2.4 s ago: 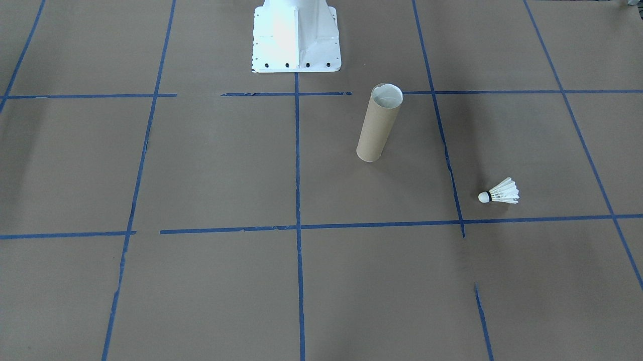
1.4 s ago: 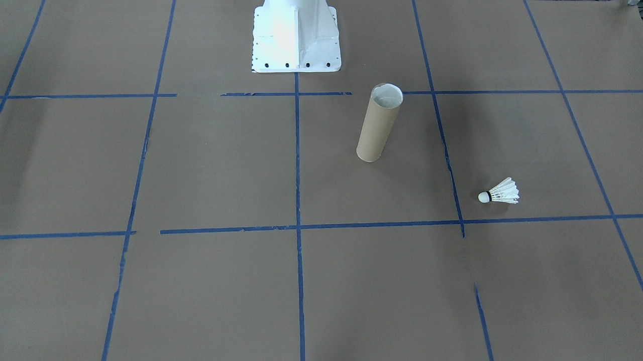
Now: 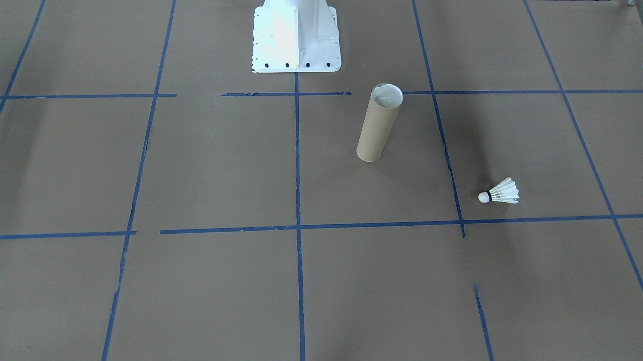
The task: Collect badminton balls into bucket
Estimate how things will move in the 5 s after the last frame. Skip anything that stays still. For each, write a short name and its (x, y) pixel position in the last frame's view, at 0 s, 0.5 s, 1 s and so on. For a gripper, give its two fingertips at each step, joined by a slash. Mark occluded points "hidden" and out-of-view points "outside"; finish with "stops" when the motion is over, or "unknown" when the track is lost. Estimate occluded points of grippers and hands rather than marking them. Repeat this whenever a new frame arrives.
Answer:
white badminton shuttlecock: (500, 192) (500, 192) (500, 193) (500, 193) (498, 188) (498, 188) (498, 189) (499, 189) (502, 188) (512, 178) (521, 167)
black robot gripper: outside (589, 187)/(617, 191) (541, 192)/(567, 195) (493, 194)/(517, 197) (493, 178)/(512, 183) (491, 175)/(508, 178) (496, 179)/(507, 181) (505, 182)/(509, 183) (511, 180)/(515, 182) (519, 170)/(523, 172) (526, 159)/(530, 161)

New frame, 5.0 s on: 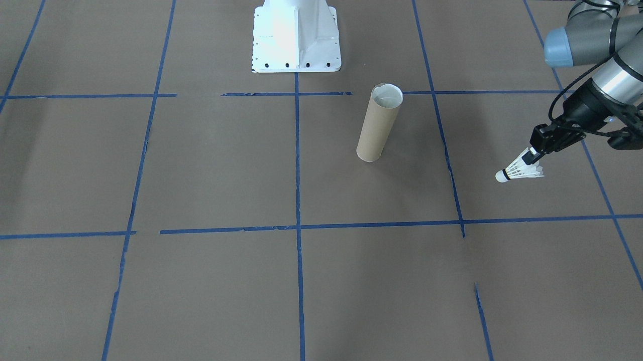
white badminton shuttlecock: (521, 167) (514, 136) (507, 105) (482, 85) (434, 80) (392, 76) (395, 78) (391, 86) (388, 95) stops
black robot gripper: (526, 159)/(530, 161) (513, 129)/(517, 130) (499, 98)/(504, 99) (470, 79)/(475, 80) (420, 78)/(425, 77) (377, 77)/(382, 76) (381, 79)/(386, 78) (385, 82)/(394, 87) (389, 85)/(401, 95) (391, 86)/(406, 100) outside

